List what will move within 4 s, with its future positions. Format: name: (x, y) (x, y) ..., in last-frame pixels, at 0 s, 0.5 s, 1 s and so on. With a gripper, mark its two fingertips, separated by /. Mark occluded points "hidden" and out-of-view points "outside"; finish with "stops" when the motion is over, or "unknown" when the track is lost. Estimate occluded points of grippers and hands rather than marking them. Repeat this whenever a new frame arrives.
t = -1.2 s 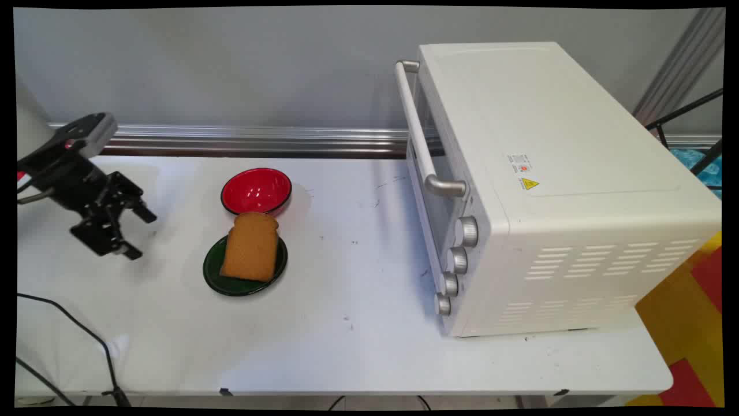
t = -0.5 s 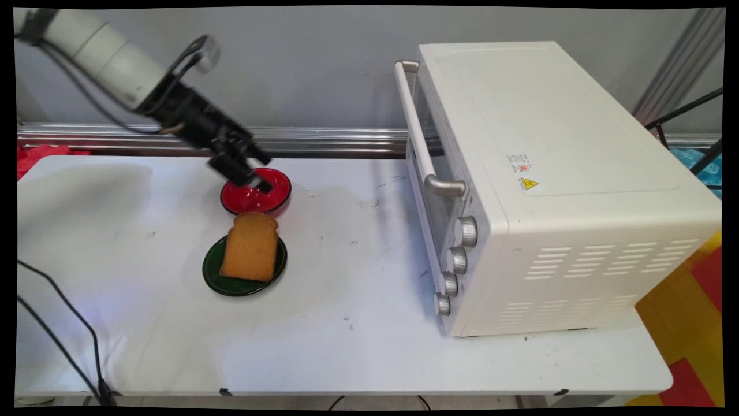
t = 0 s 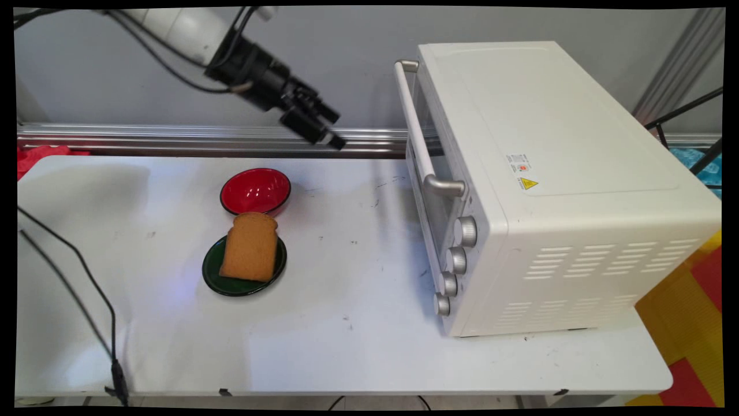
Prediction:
white toaster oven door: (431, 171) (431, 171) (431, 171) (429, 170) (426, 170) (423, 169) (409, 171) (390, 179) (375, 189)
black robot gripper: (342, 146)/(336, 119) (386, 111)/(379, 88) (403, 95)/(397, 83) (408, 100)/(403, 91) (411, 111)/(405, 101) (413, 123)/(407, 111) (388, 136)/(382, 125) (357, 157)/(353, 146) (332, 176)/(329, 167)

